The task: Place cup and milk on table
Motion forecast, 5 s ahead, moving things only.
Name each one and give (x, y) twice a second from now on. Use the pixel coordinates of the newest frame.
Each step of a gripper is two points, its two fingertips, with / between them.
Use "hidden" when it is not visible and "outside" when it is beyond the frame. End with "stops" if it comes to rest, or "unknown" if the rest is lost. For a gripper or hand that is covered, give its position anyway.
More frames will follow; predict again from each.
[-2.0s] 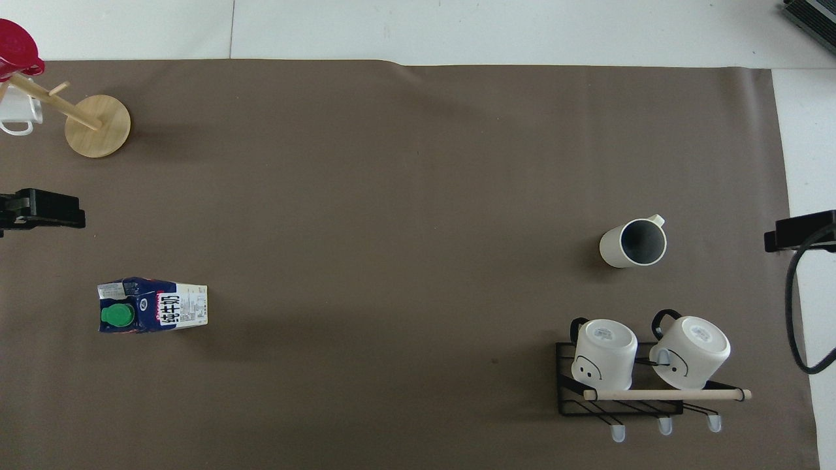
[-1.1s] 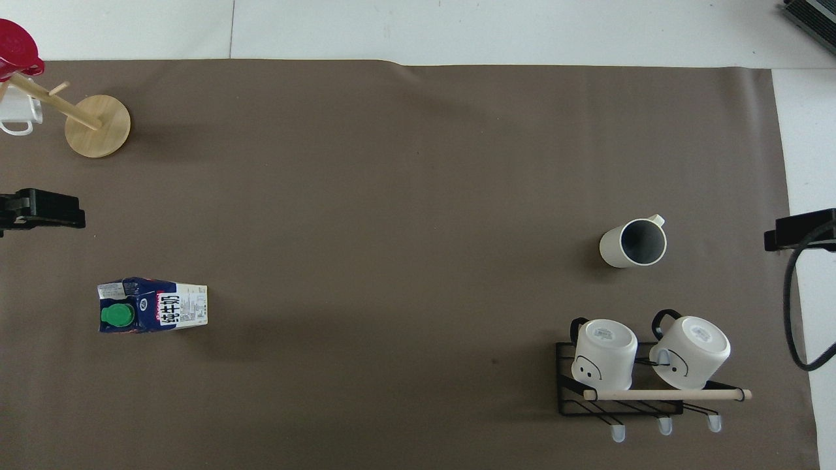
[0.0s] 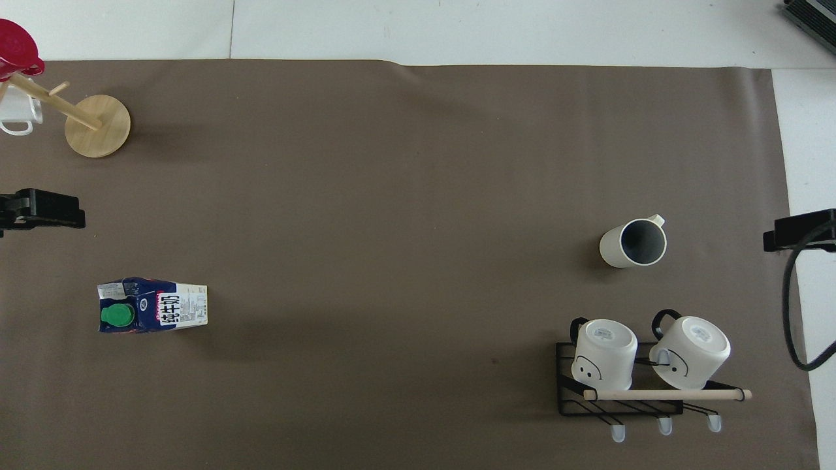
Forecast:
white cup with dark interior: (634, 243) (634, 243) (634, 243) (634, 243) (634, 243) (634, 243) (634, 243) (634, 243) (637, 239) (630, 223) (588, 217)
robot's right gripper: outside/(771, 241) outside/(767, 246) (830, 258)/(754, 250) (743, 236)/(680, 230) (665, 233)/(614, 226) (648, 247)/(600, 241) (641, 242)/(594, 234) (630, 237)/(603, 232) (617, 233)/(615, 232) (616, 214)/(614, 213) (571, 205)/(569, 204)

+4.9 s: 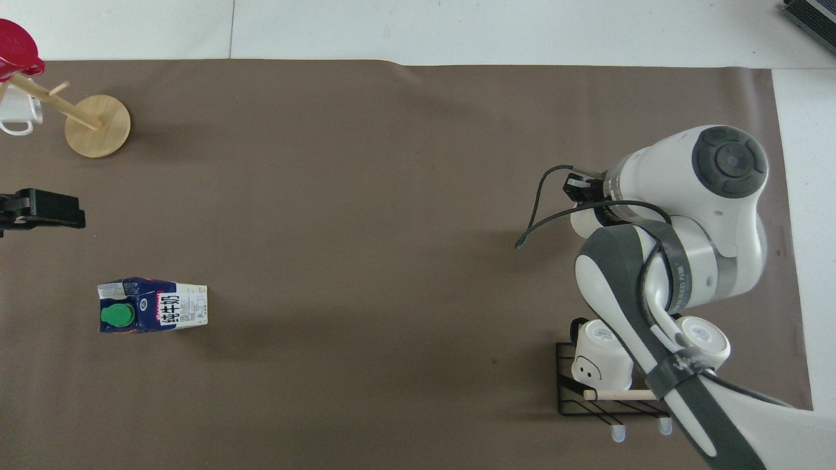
white cup with dark interior: (601, 214) (546, 225) hidden hidden hidden hidden hidden hidden hidden hidden hidden
robot's left gripper: (75, 218)/outside (75, 218)/outside (75, 218)/outside (75, 218)/outside (75, 218)/outside (74, 218)/outside (77, 226)/outside (106, 271)/(34, 275) (141, 299)/(77, 301) (152, 302)/(90, 301) (158, 302)/(98, 301)
robot's right gripper: (584, 205)/(582, 204) (529, 212)/(527, 211) (461, 245)/(459, 243) (426, 254)/(424, 253) (412, 259)/(411, 257) (413, 258)/(411, 256) (413, 258)/(411, 257) (417, 259)/(415, 258) (416, 259)/(410, 254) (427, 267)/(399, 244) (443, 256)/(401, 227)

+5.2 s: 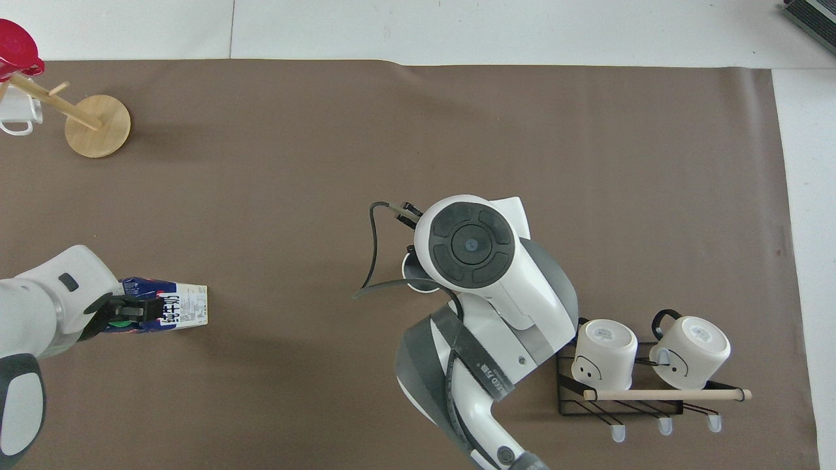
blue milk carton with green cap: (153, 305) (153, 303) (150, 291) (224, 279) (304, 271) (340, 262) stops
robot's left gripper: (155, 302)/(104, 300) (145, 301)/(117, 299) (137, 287)/(108, 286) (216, 273)/(189, 273) (321, 266)/(295, 268) (343, 250)/(319, 252) (344, 252)/(319, 253) (346, 255)/(317, 256) (356, 251)/(298, 253) (318, 241)/(252, 245) (183, 219)/(108, 223)
robot's right gripper: (467, 251)/(420, 223) (537, 240)/(480, 222) (647, 238)/(584, 228) (727, 232)/(662, 225) (785, 228)/(718, 222) (809, 222)/(737, 215) outside/(774, 234) outside/(789, 253) outside/(787, 255) outside/(777, 257) outside/(778, 257)

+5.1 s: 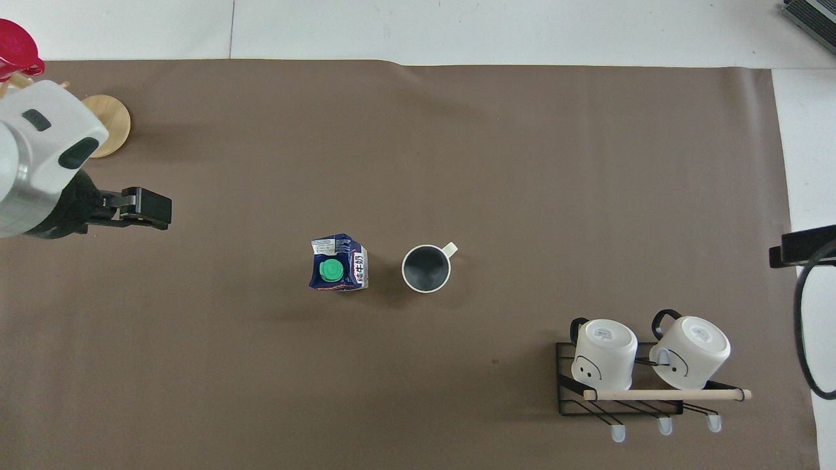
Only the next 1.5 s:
robot's left gripper: (162, 220)/(86, 224) (126, 226)/(48, 228) (135, 229)/(61, 231) (130, 230)/(55, 232)

